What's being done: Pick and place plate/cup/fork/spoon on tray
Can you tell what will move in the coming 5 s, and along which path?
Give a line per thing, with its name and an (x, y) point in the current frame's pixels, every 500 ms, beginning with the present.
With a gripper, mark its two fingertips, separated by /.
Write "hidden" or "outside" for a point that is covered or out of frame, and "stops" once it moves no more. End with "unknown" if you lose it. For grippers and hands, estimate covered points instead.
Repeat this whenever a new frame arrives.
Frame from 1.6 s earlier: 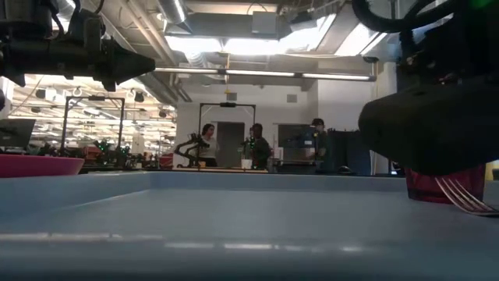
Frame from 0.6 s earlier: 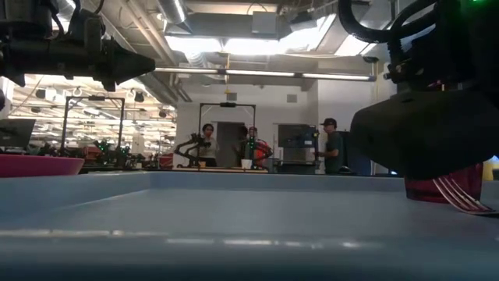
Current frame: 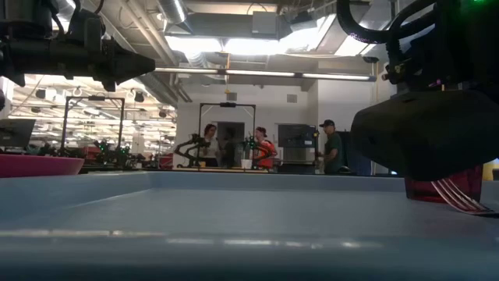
pink plate: (17, 169) (17, 169) (15, 169) (6, 169) stops
metal fork: (468, 202) (465, 202) (462, 201) (455, 200) stops
robot's left gripper: (153, 66)/(154, 63) (153, 66)/(154, 63) (153, 66)/(154, 63) (153, 66)/(154, 63) (150, 83)/(149, 79) (154, 66)/(153, 62) (154, 67)/(154, 64) (149, 41)/(146, 34) (154, 10)/(151, 2) (137, 71)/(136, 67) (77, 105)/(72, 100)
robot's right gripper: outside outside outside (460, 169)/outside (248, 50)/(274, 61) (225, 28)/(239, 25) (263, 80)/(270, 74) (308, 75)/(315, 69) (361, 93)/(370, 89) (368, 99)/(378, 96) (371, 113)/(381, 111)

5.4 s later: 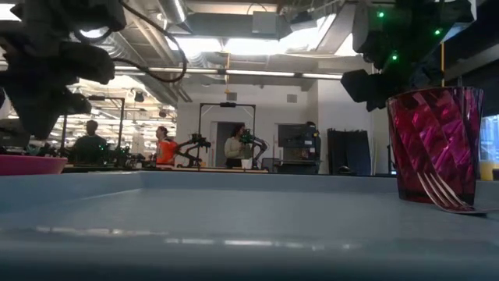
pink plate: (6, 169) (6, 169) (6, 169) (3, 169) (17, 115) (44, 77) (128, 102) (212, 127) (254, 142) (267, 150) (281, 158)
robot's left gripper: (45, 138)/(39, 135) (24, 160)/(16, 159) (29, 176)/(20, 176) (7, 176)/(6, 176) outside (64, 74)/(64, 74) (159, 69)/(159, 69) (194, 128)/(194, 128) (215, 125)/(215, 125) (219, 145)/(219, 145) (216, 147)/(217, 147)
robot's right gripper: (368, 110)/(379, 107) (369, 110)/(379, 108) (369, 111)/(379, 108) (370, 114)/(380, 111) (370, 114)/(380, 111) (369, 114)/(379, 111) (370, 115)/(380, 113) (373, 119)/(382, 116) stops

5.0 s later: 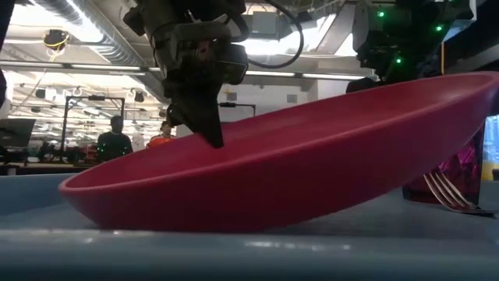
pink plate: (281, 158) (277, 170) (273, 182) (271, 190) stops
robot's left gripper: (216, 147)/(217, 147) (220, 146)/(221, 144) (225, 142)/(227, 140) (208, 100)/(208, 96) (180, 83)/(180, 81) (171, 50)/(170, 48) (157, 44)/(155, 42) (148, 51)/(146, 48) (147, 49)/(145, 45) (149, 60)/(147, 57) (149, 61)/(148, 58)
robot's right gripper: (374, 121)/(383, 117) (374, 121)/(383, 117) (374, 121)/(383, 117) (365, 106)/(371, 101) (372, 68)/(377, 65) (387, 61)/(389, 65) outside (446, 14)/(427, 25) (421, 18)/(410, 27) (426, 9)/(413, 20) (453, 14)/(432, 23)

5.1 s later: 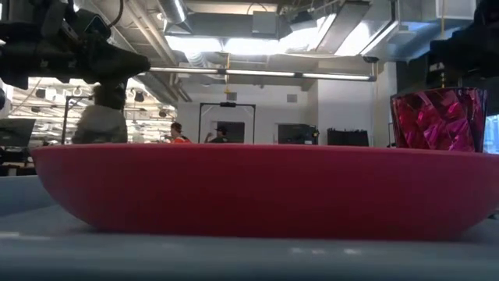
robot's left gripper: (149, 65)/(147, 62) (147, 80)/(145, 77) stops

